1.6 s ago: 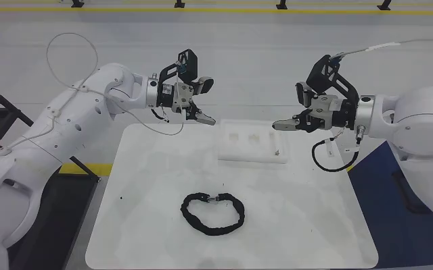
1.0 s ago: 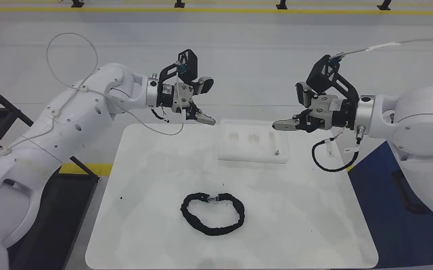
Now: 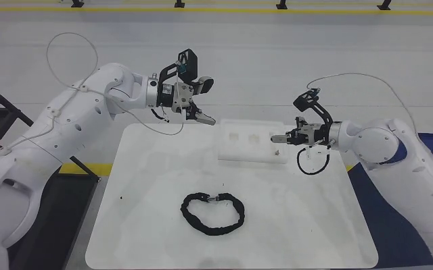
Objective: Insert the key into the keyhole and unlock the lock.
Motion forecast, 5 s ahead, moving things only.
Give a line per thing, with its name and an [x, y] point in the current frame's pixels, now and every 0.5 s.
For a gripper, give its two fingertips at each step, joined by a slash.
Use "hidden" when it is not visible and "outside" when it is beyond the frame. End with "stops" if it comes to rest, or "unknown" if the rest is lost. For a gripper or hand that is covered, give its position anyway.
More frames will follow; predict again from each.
robot's right gripper: [271, 140]/[294, 125] [268, 135]/[294, 128] [267, 135]/[295, 135] [260, 142]/[289, 144] [256, 145]/[284, 147] [256, 145]/[284, 146] [258, 151]/[287, 149] [269, 153]/[282, 153] [275, 154]/[279, 154] [276, 154]/[279, 154] [278, 149]/[279, 149]

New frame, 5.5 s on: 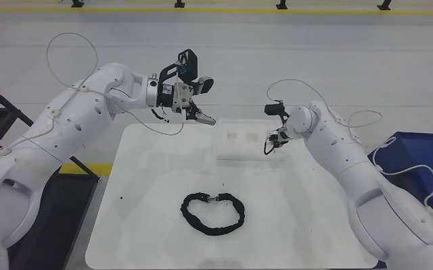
small silver key: [269, 144] [265, 141] [275, 139] [284, 136] stops
robot's left gripper: [213, 83]/[215, 125] [213, 83]/[215, 125] [213, 83]/[215, 125] [213, 83]/[215, 125] [210, 113]/[211, 152] [209, 147]/[210, 180] [211, 170]/[209, 205] [212, 171]/[209, 206] [212, 173]/[209, 210] [210, 179]/[205, 216] [211, 181]/[208, 218]
robot's right gripper: [271, 142]/[271, 142] [266, 140]/[266, 140] [280, 138]/[280, 138] [288, 136]/[289, 136] stops

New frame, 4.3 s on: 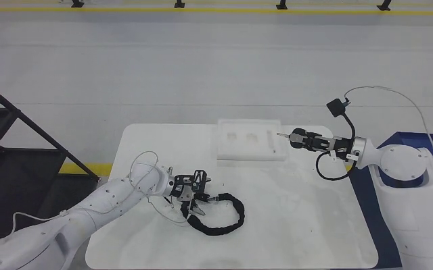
small silver key: [284, 136] [284, 136] [284, 136] [282, 139] [276, 147] [272, 155] [269, 162] [266, 169] [260, 171] [256, 170] [254, 169]
black chain lock: [212, 213] [212, 213] [212, 213] [214, 211] [218, 207] [222, 200] [227, 189] [232, 179] [235, 179] stops
robot's left gripper: [210, 179]/[204, 216] [210, 181]/[206, 218] [213, 187]/[211, 211] [215, 196]/[215, 198] [222, 187]/[221, 190] [235, 173]/[234, 176] [241, 163]/[240, 167] [242, 162]/[241, 165] [246, 167]/[245, 171] stops
robot's right gripper: [288, 136]/[289, 136] [288, 136]/[289, 136] [288, 136]/[289, 136] [288, 136]/[289, 136] [287, 138]/[287, 138] [274, 162]/[274, 162] [274, 166]/[274, 166] [274, 166]/[274, 166] [264, 174]/[264, 174] [259, 169]/[260, 169] [259, 166]/[260, 166]

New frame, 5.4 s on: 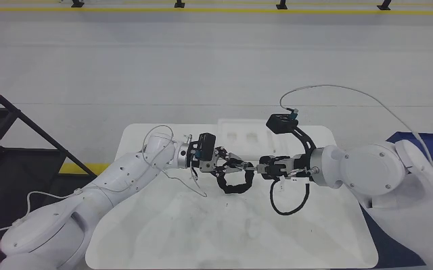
small silver key: [253, 169] [253, 168] [253, 168] [253, 166] [252, 167] [251, 167] [250, 166] [249, 165] [248, 164] [248, 161] [247, 159]
black chain lock: [235, 178] [235, 179] [236, 179] [236, 178] [237, 179] [236, 180] [232, 180] [228, 179] stops
robot's left gripper: [244, 164]/[244, 168] [245, 165]/[245, 169] [246, 165]/[245, 169] [246, 163]/[246, 166] [248, 164]/[248, 168] [248, 164]/[247, 168] [240, 162]/[240, 165] [235, 160]/[235, 163] [235, 163]/[235, 166] [236, 161]/[236, 164] [238, 160]/[238, 163]
robot's right gripper: [257, 168]/[257, 168] [256, 168]/[257, 168] [257, 166]/[257, 166] [257, 165]/[257, 165] [255, 166]/[255, 166] [244, 169]/[259, 166] [236, 190]/[266, 161] [238, 198]/[265, 166] [246, 195]/[264, 157] [252, 202]/[260, 151] [245, 204]/[251, 154]

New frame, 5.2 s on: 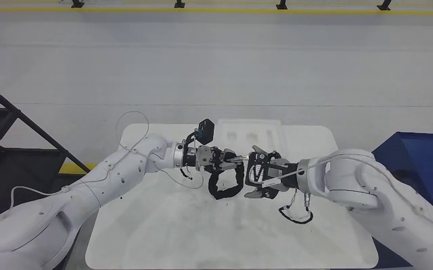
small silver key: [247, 158] [248, 163] hidden hidden hidden [250, 168] [245, 183] [243, 200] stops
black chain lock: [226, 177] [227, 180] [226, 182] [229, 184] [233, 187] [236, 190] [235, 198] [231, 204] stops
robot's left gripper: [238, 161]/[238, 164] [239, 166]/[239, 168] [240, 168]/[240, 171] [242, 171]/[242, 174] [243, 173]/[243, 176] [241, 172]/[241, 174] [234, 182]/[234, 184] [233, 194]/[232, 208] [235, 139]/[235, 174] [230, 95]/[231, 137] [231, 88]/[231, 132]
robot's right gripper: [246, 199]/[255, 150] [251, 191]/[258, 145] [251, 170]/[253, 159] [249, 164]/[250, 161] [252, 163]/[253, 161] [251, 168]/[259, 157] [254, 176]/[277, 143] [259, 175]/[281, 143] [269, 170]/[284, 134] [276, 147]/[285, 110] [279, 134]/[288, 97]

